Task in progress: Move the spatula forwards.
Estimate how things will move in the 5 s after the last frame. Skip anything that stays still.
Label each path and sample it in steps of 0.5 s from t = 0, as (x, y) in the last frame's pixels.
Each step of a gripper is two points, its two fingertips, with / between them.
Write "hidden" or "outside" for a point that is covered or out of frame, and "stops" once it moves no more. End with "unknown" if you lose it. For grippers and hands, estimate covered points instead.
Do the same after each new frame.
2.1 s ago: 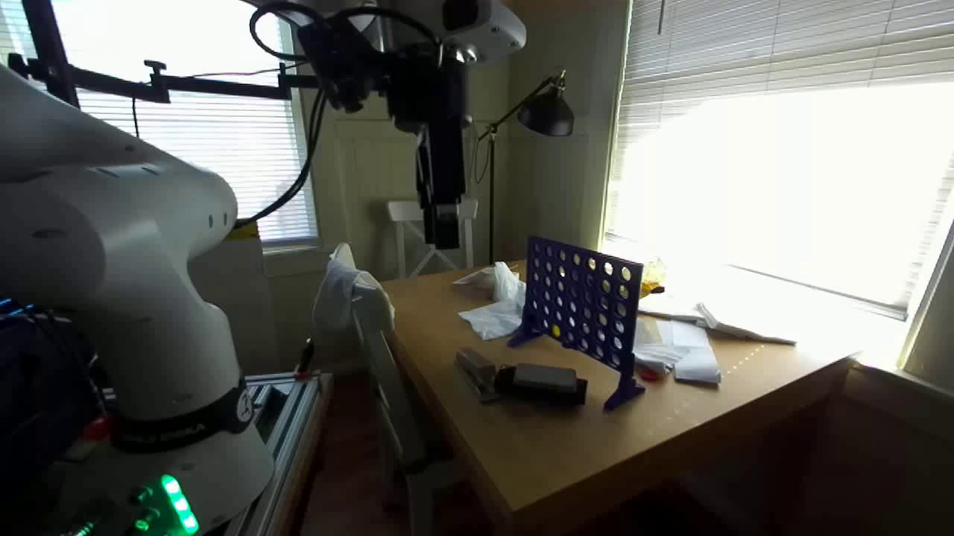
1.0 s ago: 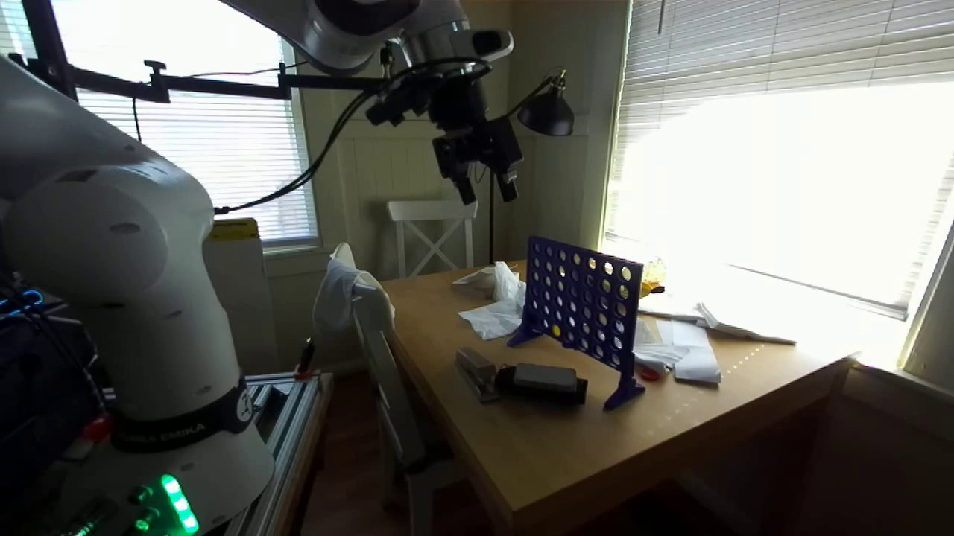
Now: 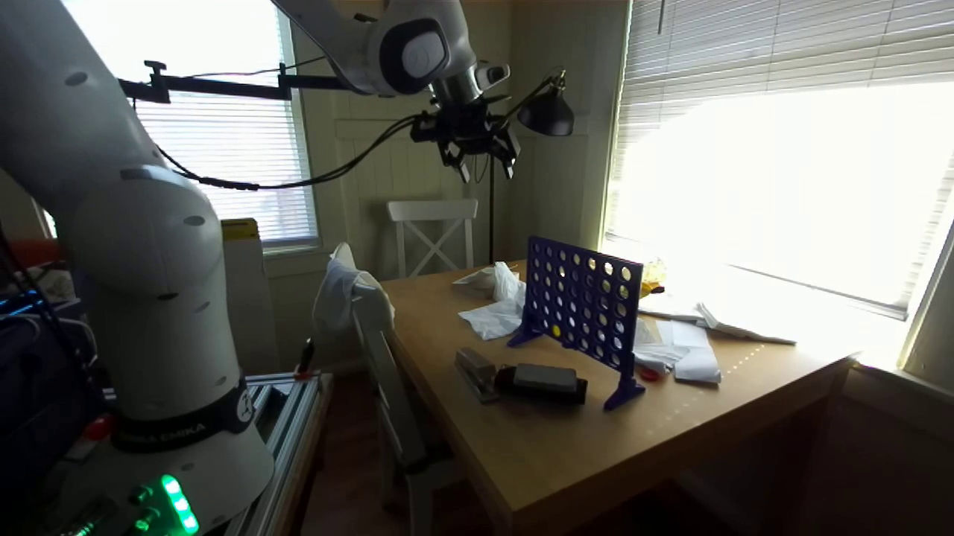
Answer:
gripper: (509, 176)/(469, 180) (509, 176)/(470, 180) (510, 211)/(472, 212) (531, 219)/(493, 224) (569, 216)/(535, 229) (581, 234)/(549, 248) (579, 243)/(548, 256) (588, 259)/(560, 274) (593, 266)/(566, 282) (599, 273)/(573, 290) (601, 277)/(576, 294)

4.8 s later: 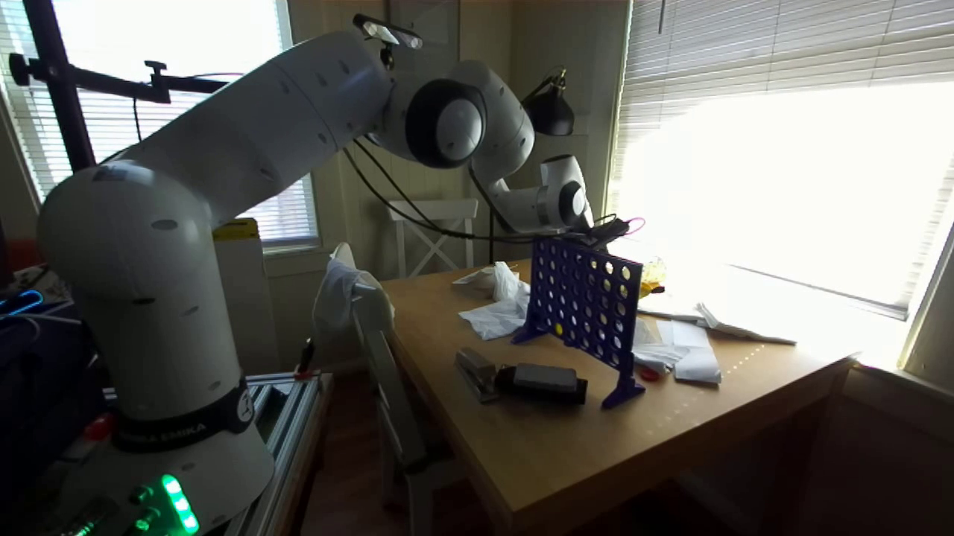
gripper: (600, 277)/(576, 293) (599, 274)/(575, 291) (596, 268)/(573, 283) (596, 267)/(576, 279) (594, 280)/(576, 292) (594, 286)/(575, 297) (596, 288)/(576, 299) (597, 295)/(578, 305) (601, 299)/(581, 310) stops

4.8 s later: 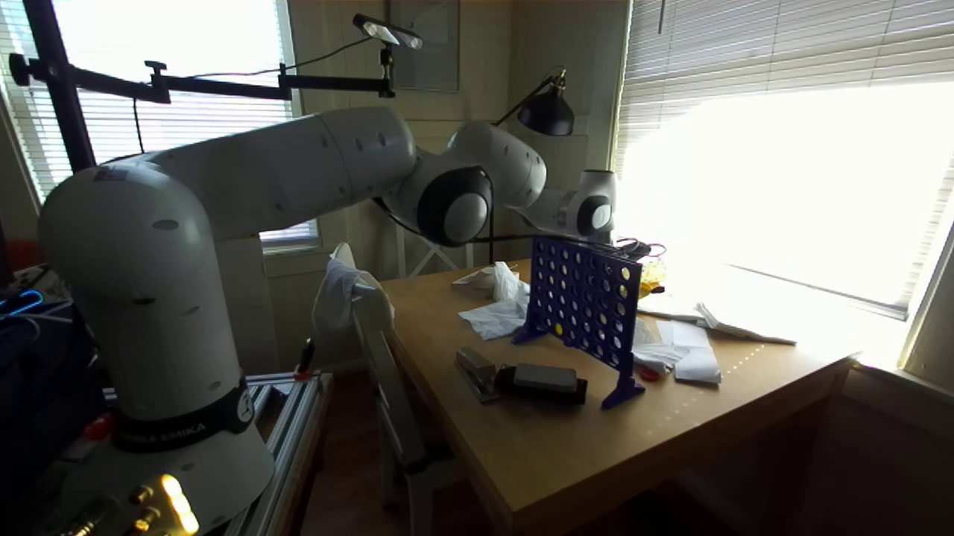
grey spatula: (593, 290) (591, 290) (585, 289) (583, 270) (579, 238) (574, 202) (565, 187) (547, 172) (504, 172) (463, 188) (453, 211)
gripper: (602, 303)/(584, 314) (600, 306)/(590, 313) (597, 308)/(592, 311) (598, 280)/(593, 283) (594, 242)/(589, 246) (589, 208)/(583, 211) (579, 190)/(571, 193) (559, 174)/(550, 177) (513, 170)/(504, 172) (469, 194)/(459, 195) (459, 208)/(449, 209)

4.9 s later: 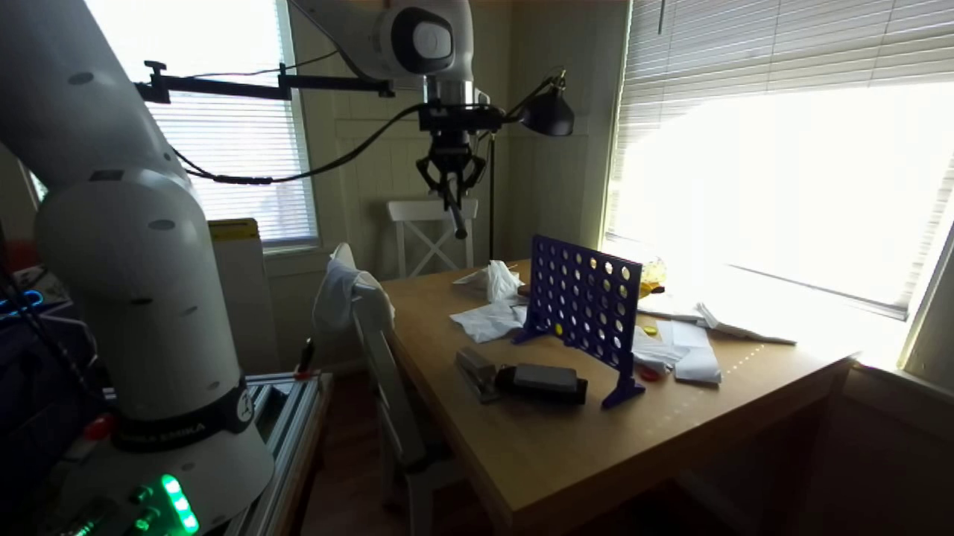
grey spatula: (452, 207) (458, 239) (465, 272) (470, 298) (470, 313) (473, 321) (484, 333) (493, 345) (500, 349) stops
gripper: (459, 208)/(449, 209) (460, 210)/(449, 211) (461, 255)/(450, 255) (472, 295)/(461, 296) (479, 320)/(468, 321) (480, 327)/(469, 328) (495, 338)/(484, 339) (503, 352)/(492, 353) (511, 356)/(500, 357) (513, 348)/(502, 348) (513, 345)/(502, 346)

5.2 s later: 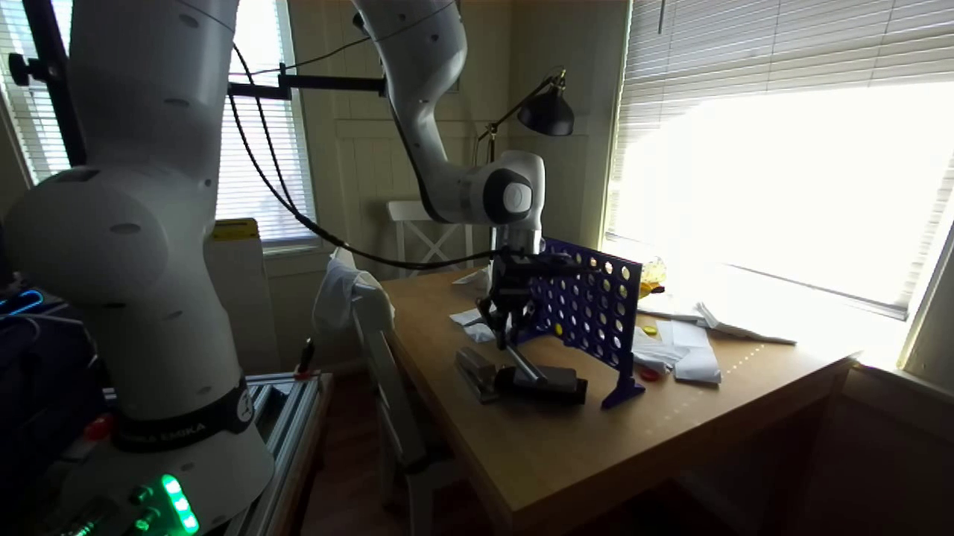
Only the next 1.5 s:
gripper: (513, 347)/(502, 348) (516, 347)/(499, 348) (522, 335)/(486, 337) (485, 284)/(445, 274)

